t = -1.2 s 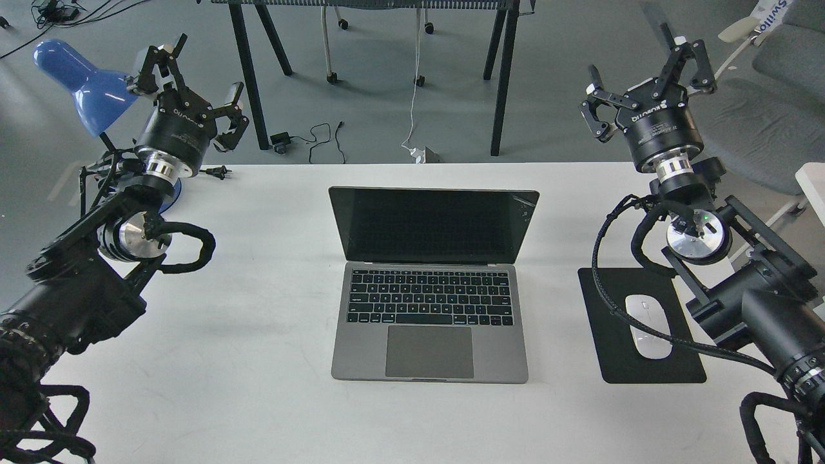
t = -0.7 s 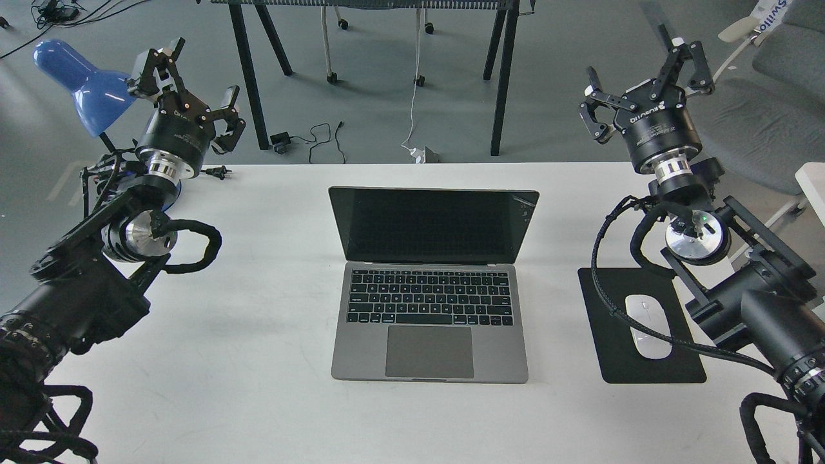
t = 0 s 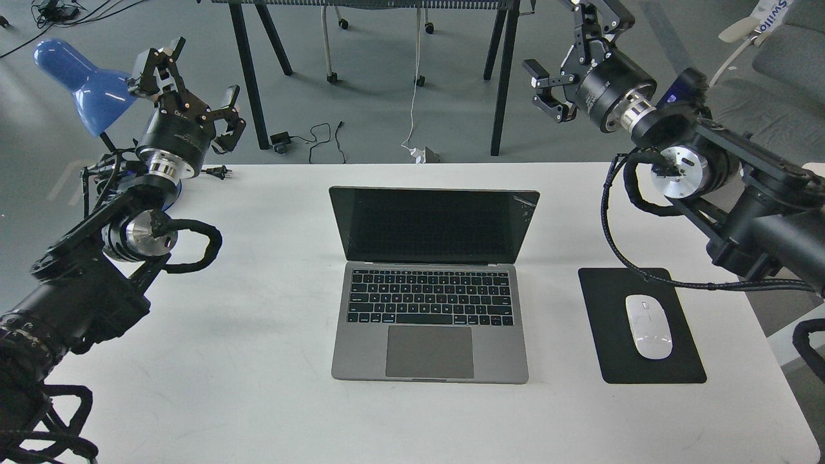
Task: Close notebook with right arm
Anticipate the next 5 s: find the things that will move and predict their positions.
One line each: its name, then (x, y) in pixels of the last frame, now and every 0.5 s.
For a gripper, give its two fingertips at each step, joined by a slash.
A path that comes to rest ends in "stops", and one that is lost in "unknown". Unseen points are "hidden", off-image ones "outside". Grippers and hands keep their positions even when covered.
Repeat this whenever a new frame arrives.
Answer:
gray laptop: (432, 284) (432, 284) (432, 284) (432, 286) (432, 291) (431, 308) (430, 320) stops
robot's right gripper: outside/(526, 59) (505, 42)/(515, 94) (489, 99)/(513, 139) (466, 128)/(492, 167) (448, 161)/(480, 194) (427, 211)/(465, 235) (423, 287)/(465, 299) (438, 334)/(481, 344) (451, 340)/(493, 352) (442, 314)/(483, 327) (469, 66)/(481, 117)

